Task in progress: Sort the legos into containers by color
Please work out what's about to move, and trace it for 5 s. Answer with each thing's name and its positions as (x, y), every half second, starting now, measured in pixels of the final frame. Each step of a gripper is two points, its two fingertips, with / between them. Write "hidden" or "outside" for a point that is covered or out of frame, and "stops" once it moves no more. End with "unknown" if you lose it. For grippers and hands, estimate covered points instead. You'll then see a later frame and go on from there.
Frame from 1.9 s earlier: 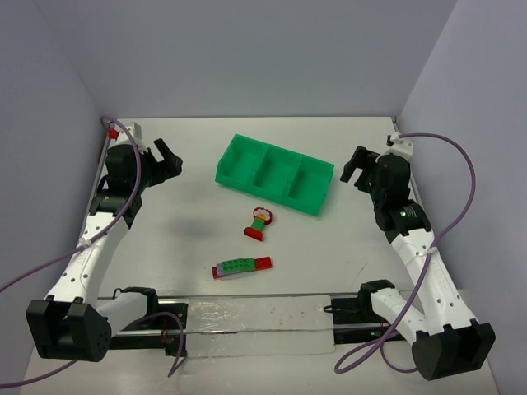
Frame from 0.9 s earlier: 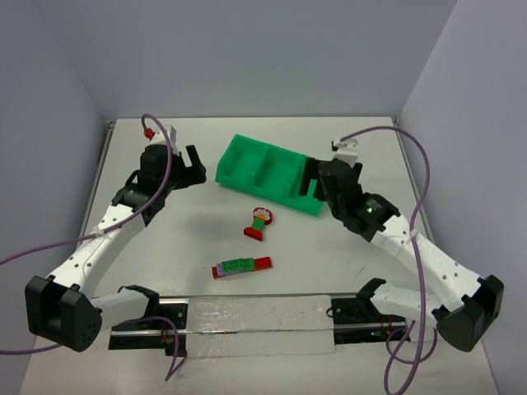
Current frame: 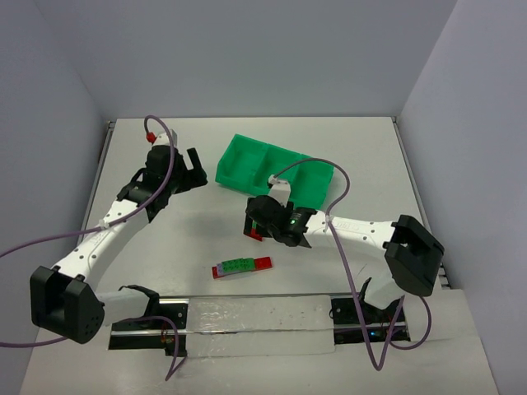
red round flower lego: hidden hidden hidden hidden hidden (252, 189) hidden hidden (263, 184) stops
red curved lego brick: (253, 234) (253, 234) (252, 232) (251, 230) (254, 230) (253, 217) (254, 210) (257, 207) (260, 205) stops
robot's left gripper: (178, 181)/(204, 174) (177, 183)/(203, 175) (177, 183)/(203, 175) (178, 183)/(204, 175) (179, 184)/(205, 176) (184, 183)/(210, 176) (209, 192)/(228, 186) (234, 204)/(247, 197) (236, 208)/(248, 201) (239, 208)/(248, 202) (245, 210)/(254, 204)
robot's right gripper: (248, 224)/(273, 226) (247, 226)/(269, 231) (250, 223)/(265, 227) (247, 220)/(268, 226) (251, 216)/(267, 221) (248, 204)/(259, 206) (253, 193)/(263, 196) (256, 192)/(266, 195) stops

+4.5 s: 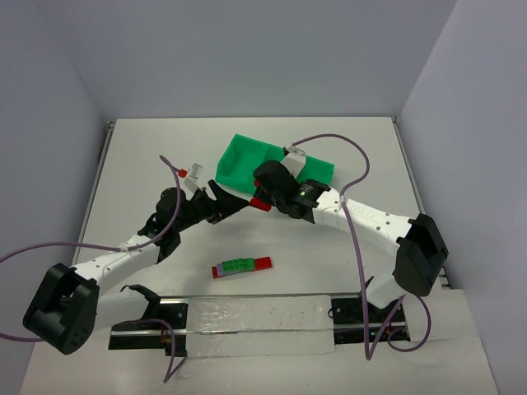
red round flower lego: (263, 183) (261, 183) (260, 183) (260, 183) (259, 184) (263, 181) (269, 189) (272, 192) (274, 189) (276, 186) (294, 178)
small green lego brick: hidden hidden hidden hidden (258, 194) (260, 193) (262, 198) (264, 200) (267, 197) (269, 194) (286, 182)
small green lego brick: hidden hidden hidden hidden (257, 200) (257, 198) (258, 204) (257, 207) (257, 206) (256, 206) (241, 199)
red curved lego brick: (260, 204) (260, 204) (259, 205) (259, 205) (257, 206) (256, 205) (254, 210) (253, 214) (253, 213) (252, 212) (239, 206)
robot's left gripper: (239, 208)/(248, 202) (245, 210)/(254, 204) (253, 208)/(260, 204) (256, 206)/(260, 202) (255, 205)/(258, 202) (250, 198)/(254, 198) (253, 208)/(255, 210) (252, 210)/(254, 212) (251, 211)/(253, 213) (250, 208)/(252, 211) (236, 197)/(242, 197)
robot's right gripper: (259, 188)/(270, 192) (258, 189)/(268, 193) (257, 189)/(267, 193) (255, 189)/(266, 193) (249, 184)/(276, 192) (272, 177)/(296, 172) (270, 183)/(285, 171) (269, 197)/(275, 185) (270, 198)/(270, 194) (274, 189)/(277, 186) (290, 179)/(297, 179)

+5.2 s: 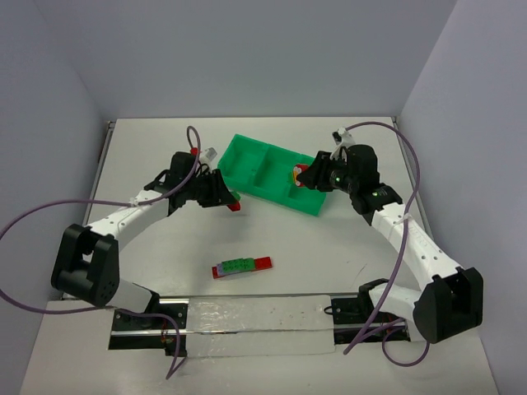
red round flower lego: (301, 175) (303, 179) (300, 183) (292, 192) (281, 202) (281, 202) (283, 198) (297, 186) (313, 181) (314, 179) (310, 183)
small green lego brick: (293, 178) (294, 182) (291, 187) (283, 197) (273, 207) (272, 207) hidden (255, 203) (235, 188) hidden hidden
small green lego brick: (235, 197) (225, 206) (221, 211) hidden hidden hidden hidden (221, 211) stops
robot's left gripper: (228, 202)/(235, 201) (213, 215)/(232, 209) (228, 192)/(250, 196) (256, 199)/(272, 216) (266, 203)/(279, 220) (269, 203)/(277, 213) (270, 205)/(276, 212) (251, 200)/(258, 205) (227, 187)/(235, 189) (232, 191)/(241, 192) (241, 194)/(249, 195)
robot's right gripper: (298, 176)/(306, 177) (301, 178)/(309, 179) (296, 185)/(304, 185) (289, 194)/(296, 194) (279, 203)/(285, 202) (276, 205)/(282, 203) (278, 202)/(284, 201) (296, 187)/(304, 187) (310, 179)/(320, 180) (306, 175)/(318, 176) (303, 171)/(324, 172)

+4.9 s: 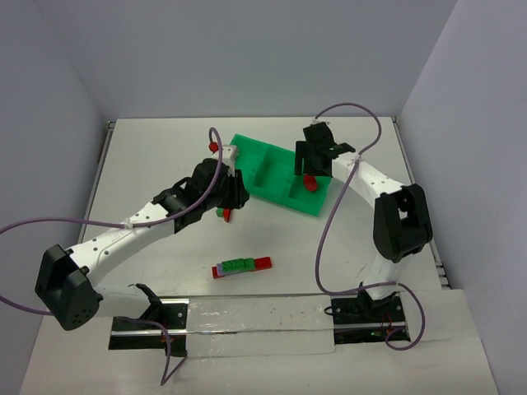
robot's left gripper: (239, 195)/(248, 196) (248, 193)/(257, 194) (270, 196)/(276, 197) (265, 181)/(272, 181) (270, 162)/(277, 159) (269, 167)/(281, 162) (252, 169)/(273, 162) (211, 198)/(234, 189) (203, 214)/(218, 199) (210, 217)/(223, 200) (215, 218)/(224, 205)
robot's right gripper: (301, 172)/(322, 172) (309, 168)/(331, 170) (300, 180)/(320, 179) (303, 181)/(323, 179) (323, 183)/(344, 183) (322, 187)/(344, 188) (321, 188)/(343, 189) (311, 192)/(332, 192) (310, 193)/(330, 193) stops

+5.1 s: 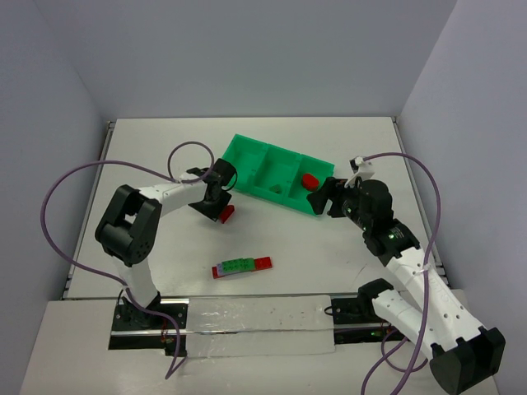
red curved lego brick: (226, 213) (226, 211) (244, 188) (256, 188) (256, 188) (254, 186) (253, 184) (252, 183) (265, 183) (294, 181) (305, 183)
robot's left gripper: (217, 217)/(224, 206) (217, 210)/(222, 203) (238, 185)/(244, 178) (251, 185)/(258, 179) (251, 183)/(258, 177) (251, 182)/(258, 175) (250, 179)/(257, 173) (250, 177)/(256, 171) (251, 178)/(258, 172) (253, 170)/(260, 165) (265, 161)/(272, 156)
robot's right gripper: (308, 196)/(328, 196) (305, 197)/(325, 196) (278, 205)/(295, 199) (260, 189)/(278, 188) (253, 185)/(267, 185) (251, 187)/(263, 187) (251, 183)/(260, 183) (251, 178)/(256, 178) (260, 181)/(267, 181) (306, 176)/(315, 178) (301, 170)/(318, 173)

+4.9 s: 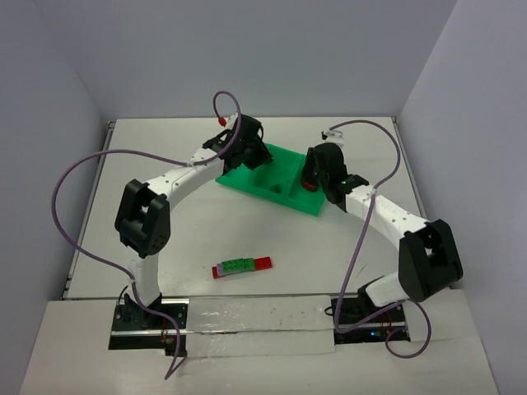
small green lego brick: (268, 160) (274, 163) (278, 167) stops
red curved lego brick: (308, 179) (301, 193) (306, 195) (306, 195) (306, 195) (306, 195) (306, 195) (306, 195) (306, 195) hidden hidden
long red, green and purple lego assembly: (241, 267) (241, 267) (241, 267) (241, 267) (241, 267) (241, 267) (242, 266) (253, 244) (266, 217) (263, 224) (262, 223)
robot's left gripper: (264, 161)/(271, 156) (266, 163)/(280, 156) (261, 170)/(286, 162) (208, 214)/(235, 205) (172, 214)/(194, 194) (166, 216)/(187, 195) (166, 219)/(187, 198) (169, 213)/(191, 194) (211, 181)/(227, 178) (230, 190)/(235, 197) (238, 201)/(240, 208)
robot's right gripper: (303, 170)/(315, 172) (303, 167)/(326, 171) (314, 168)/(337, 173) (268, 238)/(285, 225) (238, 271)/(245, 247) (226, 271)/(230, 247) (230, 268)/(232, 258) (244, 218)/(250, 209) (259, 209)/(263, 203) (257, 218)/(258, 213) (254, 214)/(255, 209)

